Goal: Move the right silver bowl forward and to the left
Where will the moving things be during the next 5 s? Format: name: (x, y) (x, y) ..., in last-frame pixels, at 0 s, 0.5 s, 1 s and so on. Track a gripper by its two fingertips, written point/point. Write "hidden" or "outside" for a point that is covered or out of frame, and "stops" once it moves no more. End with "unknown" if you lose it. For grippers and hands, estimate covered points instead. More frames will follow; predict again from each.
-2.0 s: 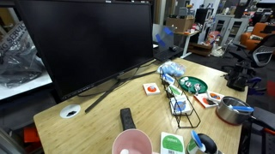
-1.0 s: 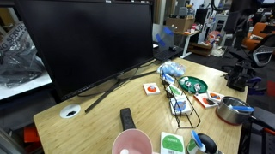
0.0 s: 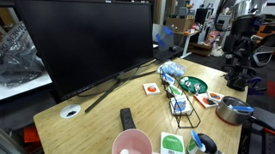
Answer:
gripper: (242, 66)/(230, 65) (244, 77)/(230, 77) (245, 79)/(230, 79) (250, 90)/(233, 91) (252, 93)/(234, 95) (252, 98)/(234, 99) (244, 105)/(225, 106) (236, 103)/(218, 104) (229, 102)/(212, 103) (228, 105)/(213, 107) (224, 107)/(217, 108)

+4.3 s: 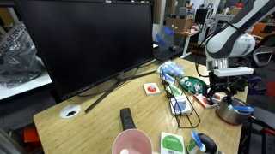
silver bowl with red base: (233, 111) (232, 110) (231, 109) (230, 108) (233, 97) (234, 85) (222, 67) (213, 66) (210, 66) (186, 62) (165, 62)
blue-handled utensil: (240, 109) (239, 107) (238, 106) (237, 104) (240, 92) (242, 80) (230, 60) (221, 59) (218, 58) (194, 57) (174, 57)
gripper: (229, 103)/(211, 105) (226, 107)/(215, 108) (222, 108)/(220, 108) (222, 108)/(220, 108) (227, 104)/(225, 104) (226, 86)/(225, 86) (215, 67)/(214, 68) (209, 67)/(207, 68) (208, 67)/(207, 67) (188, 60)/(187, 61) (166, 67)/(167, 68)

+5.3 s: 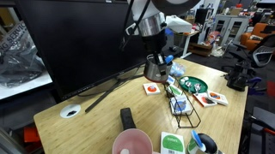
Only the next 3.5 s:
silver bowl with red base: (158, 68) (157, 70) (154, 80) (151, 91) (149, 98) stops
blue-handled utensil: (167, 61) (166, 62) (161, 72) (156, 82) (153, 90) (152, 91) (153, 90) (154, 93)
gripper: (162, 73)/(162, 74) (161, 74)/(162, 76) (160, 89)/(161, 90) (157, 97)/(158, 98) (153, 103)/(153, 104) (153, 103)/(153, 104) (154, 102)/(154, 103) (154, 104)/(155, 106)

